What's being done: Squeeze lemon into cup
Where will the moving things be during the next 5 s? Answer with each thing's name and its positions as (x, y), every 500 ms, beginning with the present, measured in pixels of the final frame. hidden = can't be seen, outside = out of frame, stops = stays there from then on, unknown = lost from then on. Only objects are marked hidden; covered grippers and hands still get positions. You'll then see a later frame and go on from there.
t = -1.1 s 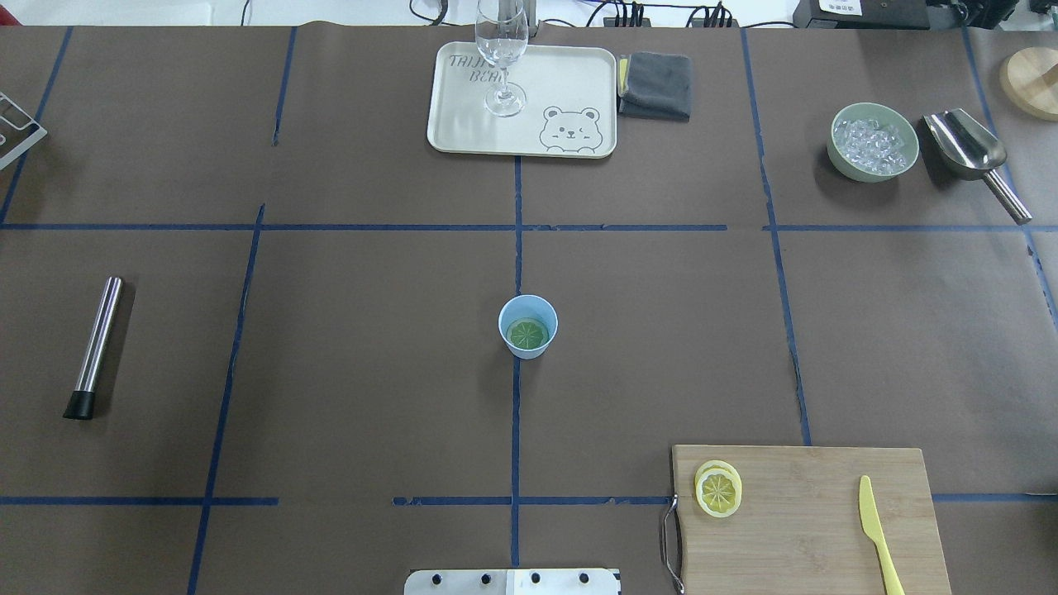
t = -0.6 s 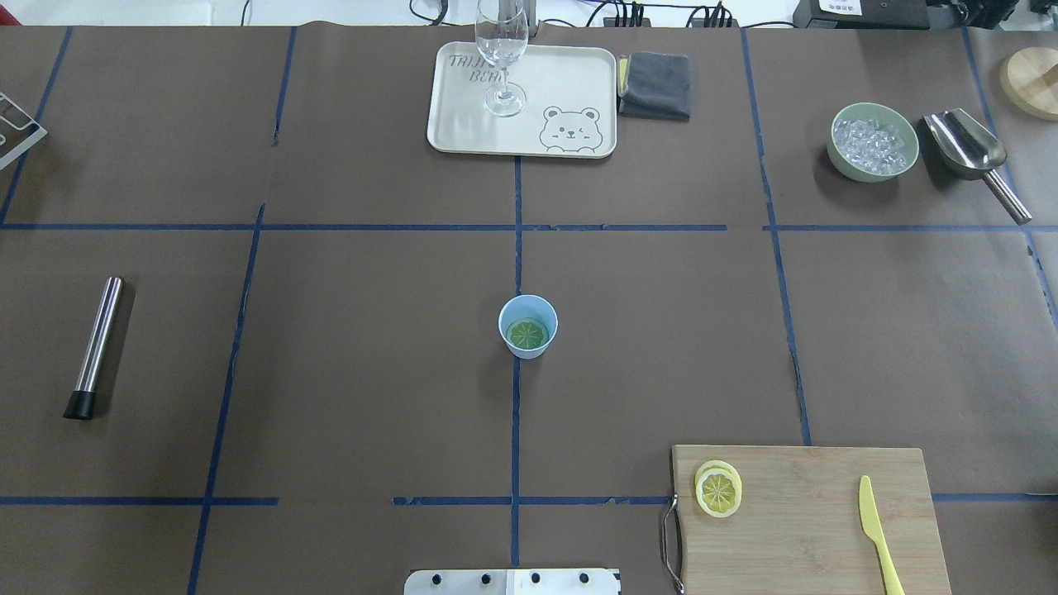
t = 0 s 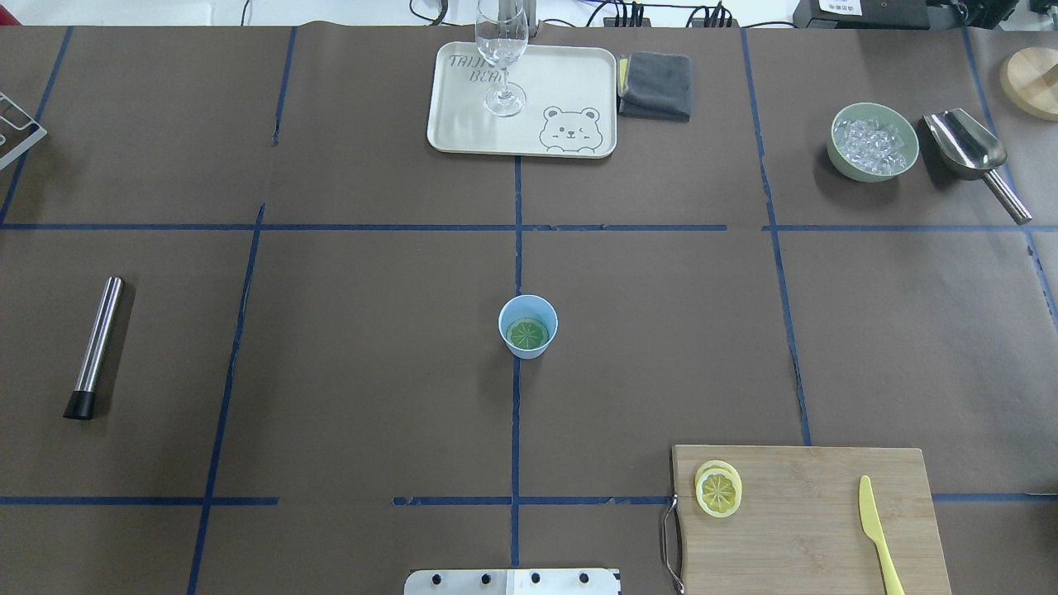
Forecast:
light blue cup: (527, 326) (527, 326) (527, 326) (527, 326) (527, 326) (527, 326) (527, 326) (565, 281) (638, 196) (721, 102) (723, 76)

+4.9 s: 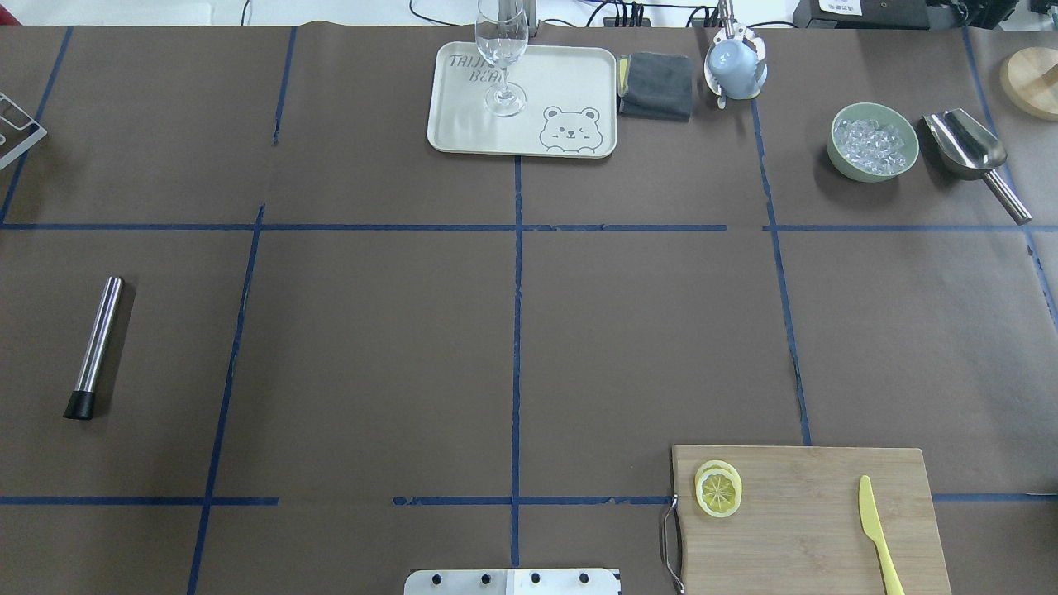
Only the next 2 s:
light blue cup: (734, 68) (661, 126) (608, 201) (558, 278) (526, 329)

